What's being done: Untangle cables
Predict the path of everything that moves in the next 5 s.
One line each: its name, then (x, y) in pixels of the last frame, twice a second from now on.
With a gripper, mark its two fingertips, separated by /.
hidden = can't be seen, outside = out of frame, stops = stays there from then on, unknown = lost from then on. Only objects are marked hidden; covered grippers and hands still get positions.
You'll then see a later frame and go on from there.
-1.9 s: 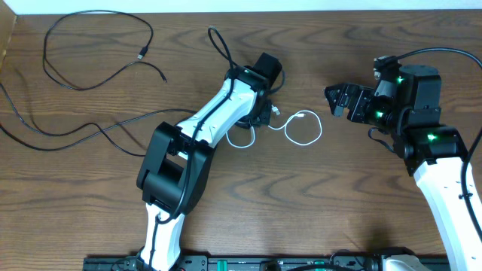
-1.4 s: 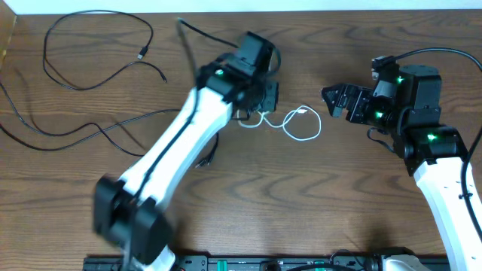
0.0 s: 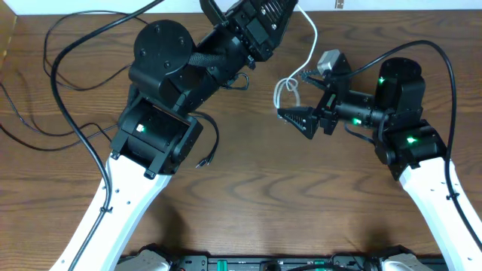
white cable: (298, 66) (294, 73) (291, 78) (290, 82) (288, 87) (300, 91) (312, 96) (314, 102) (301, 114) (283, 117) (273, 114)
robot's left gripper: outside outside outside outside (227, 24)/(239, 17) (214, 63)/(244, 54) (256, 76)/(285, 84) (288, 87)/(307, 99) (295, 83)/(309, 93) (296, 83)/(304, 88) (296, 81)/(297, 82)
robot's right gripper: (279, 109)/(298, 77) (277, 97)/(284, 82) (275, 94)/(278, 87) (276, 92)/(276, 92) (276, 91)/(276, 91) (281, 79)/(281, 79) (298, 55)/(298, 55) (298, 55)/(298, 55) (293, 61)/(293, 61) (291, 63)/(291, 63) (289, 66)/(289, 66)

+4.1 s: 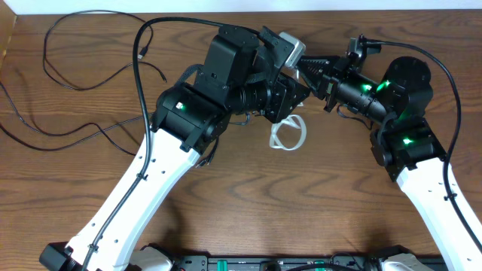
white cable: (291, 120) (281, 117) (271, 113) (289, 119) (287, 112) (284, 112) (289, 116) (289, 116) (241, 108) (164, 143) (117, 158)
robot's left gripper: (296, 83)/(308, 92) (296, 83)/(303, 88) (295, 81)/(296, 82) (287, 74)/(302, 84) (291, 75)/(301, 82) (293, 78)/(299, 82) (296, 80)/(298, 80) (296, 78)/(298, 79) (242, 75)/(244, 75) (128, 107)/(129, 106) (75, 125)/(76, 124)
robot's right gripper: (293, 61)/(293, 61) (290, 64)/(290, 64) (290, 68)/(290, 68) (294, 67)/(294, 67) (295, 66)/(295, 66) (293, 67)/(293, 67) (294, 68)/(294, 68) (290, 60)/(295, 77) (319, 61)/(331, 83) (325, 65)/(340, 87) (326, 65)/(342, 88)

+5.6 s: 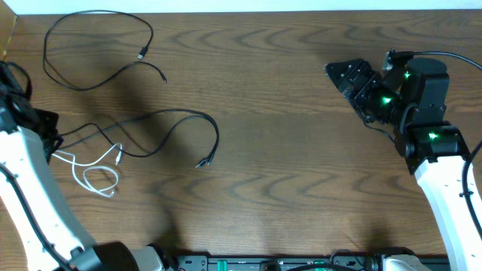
white cable: (92, 168) (76, 174) (66, 169) (60, 165) (56, 163) (56, 163) (56, 163) (55, 163) (56, 160) stops
robot's left gripper: (41, 147)/(42, 145) (14, 163)/(14, 162) outside outside/(2, 156) (22, 118)/(40, 91) (58, 133)/(73, 109) (60, 135)/(68, 112) (64, 128)/(68, 119) (57, 117)/(57, 116) (37, 110)/(37, 108) (46, 122)/(47, 121)

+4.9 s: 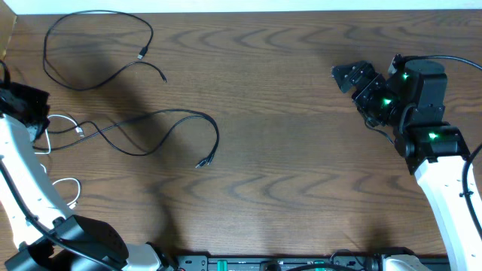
white cable: (57, 158) (57, 158) (57, 158) (55, 160) (53, 159) (54, 180) (55, 198) (63, 200) (66, 197) (66, 193) (66, 193)
robot's left gripper: (40, 113)/(40, 112) (27, 122)/(38, 99) (43, 126)/(67, 109) (49, 125)/(50, 124) (36, 118)/(37, 117) (33, 121)/(34, 120) (5, 187)/(6, 186) (41, 207)/(44, 187) (27, 190)/(30, 165) (2, 176)/(8, 133) (3, 154)/(15, 114)
robot's right gripper: (334, 70)/(352, 94) (334, 70)/(352, 95) (334, 76)/(353, 102) (335, 75)/(354, 101) (335, 75)/(355, 100) (335, 76)/(354, 101) (335, 76)/(354, 101) (335, 76)/(354, 102) (335, 77)/(354, 103) stops

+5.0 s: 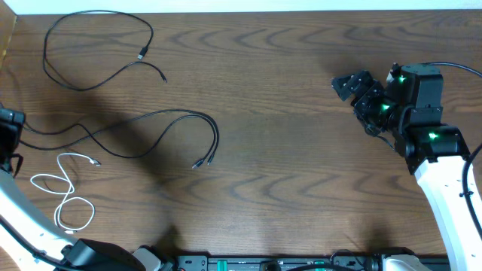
white cable: (66, 193) (66, 193) (66, 193) (67, 184) (68, 171) (70, 176) (55, 189) (45, 189) (42, 188) (34, 187) (29, 185)
robot's left gripper: (4, 151)/(15, 111) (19, 125)/(31, 91) (47, 154)/(67, 119) (53, 181)/(71, 152) (70, 168)/(70, 167) (51, 152)/(52, 151) (28, 175)/(28, 174) (14, 176)/(15, 167) outside/(3, 149) (77, 113)/(95, 94) (101, 130)/(137, 120)
robot's right gripper: (333, 80)/(353, 106) (333, 82)/(353, 108) (333, 83)/(353, 108) (333, 84)/(353, 109) (333, 82)/(353, 108) (333, 82)/(353, 107) (333, 83)/(353, 108) (333, 84)/(354, 109) (333, 84)/(355, 108) (329, 92)/(355, 107) (335, 102)/(366, 112)

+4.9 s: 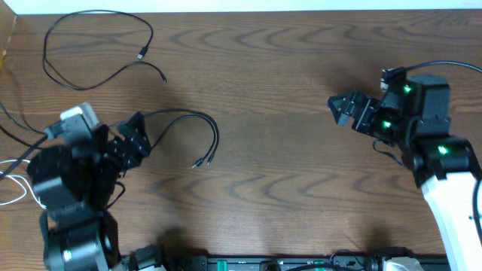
robot's left gripper: (108, 126)/(140, 115) (98, 148)/(142, 137) (107, 159)/(148, 148) (116, 174)/(156, 161) stops
robot's right gripper: (330, 100)/(360, 112) (363, 125)/(400, 135) (363, 138)/(401, 150) (363, 144)/(400, 157) (362, 145)/(400, 158) (364, 152)/(403, 166) (372, 150)/(410, 162) (368, 153)/(405, 160) (367, 148)/(404, 153) (367, 145)/(407, 147) (370, 142)/(413, 144)

